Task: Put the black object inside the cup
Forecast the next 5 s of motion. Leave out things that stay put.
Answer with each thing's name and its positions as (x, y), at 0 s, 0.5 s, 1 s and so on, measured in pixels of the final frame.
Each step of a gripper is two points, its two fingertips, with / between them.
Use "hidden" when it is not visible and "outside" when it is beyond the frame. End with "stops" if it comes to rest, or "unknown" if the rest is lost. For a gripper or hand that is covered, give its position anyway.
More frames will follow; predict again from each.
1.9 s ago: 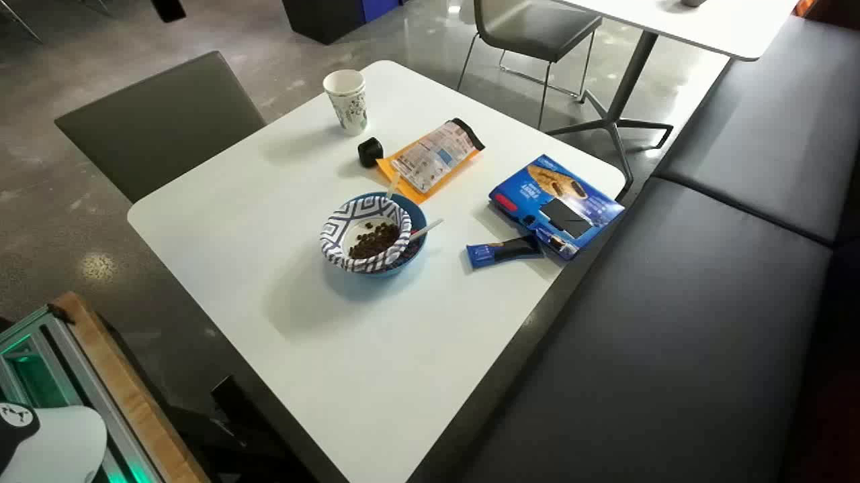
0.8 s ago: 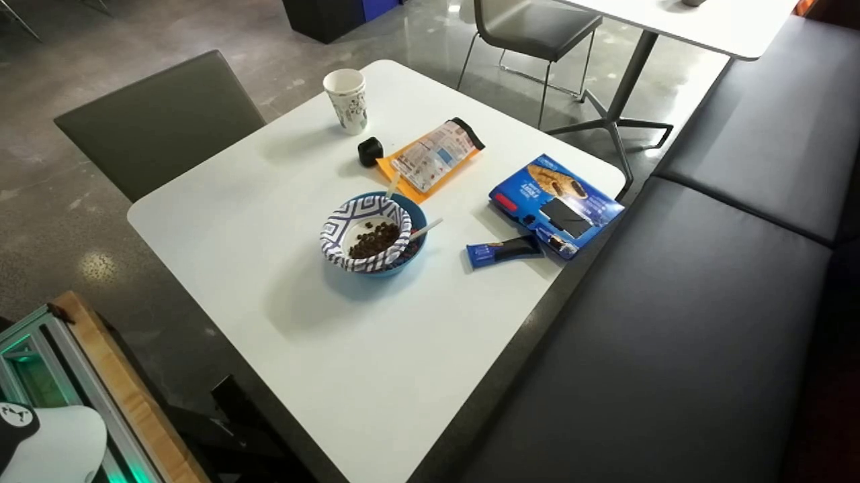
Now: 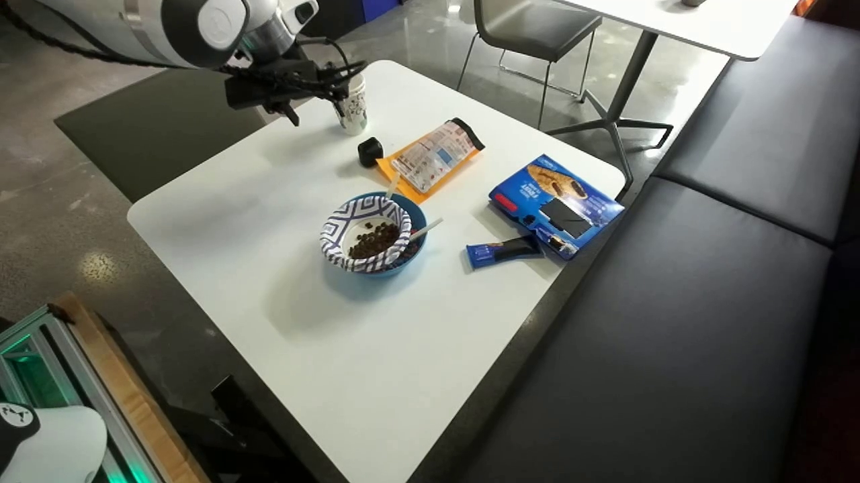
small black cylinder: (370, 152) (370, 152) (370, 152) (372, 153) (377, 155) (382, 158) (386, 161) (388, 162) (388, 162) (390, 160) (393, 155)
gripper: (341, 112)/(298, 121) (343, 111)/(301, 121) (353, 109)/(315, 125) (373, 125)/(339, 144) (386, 139)/(359, 155) (392, 152)/(383, 156) (391, 140)/(382, 144) (387, 162)/(353, 167) (386, 165)/(346, 164) (394, 166)/(358, 159) (400, 163)/(373, 156)

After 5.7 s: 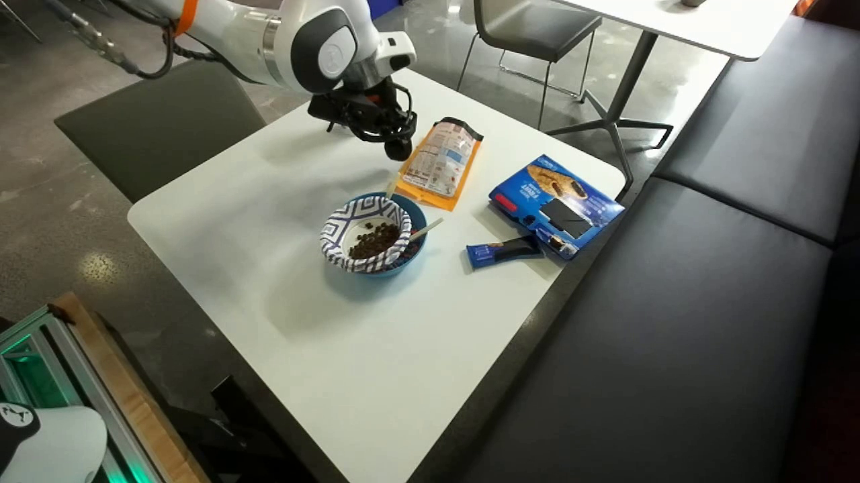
small black cylinder: (398, 148) (378, 99) (358, 51) (342, 25) (337, 45) (341, 60) (340, 67) (341, 79) hidden hidden hidden
gripper: (406, 148)/(392, 144) (405, 64)/(389, 60) (346, 17)/(327, 13) (338, 39)/(321, 35) (335, 61)/(318, 57) (342, 75)/(326, 72) (346, 77)/(331, 73) (348, 79)/(329, 74) (367, 66)/(329, 56) (371, 90)/(325, 75) unknown

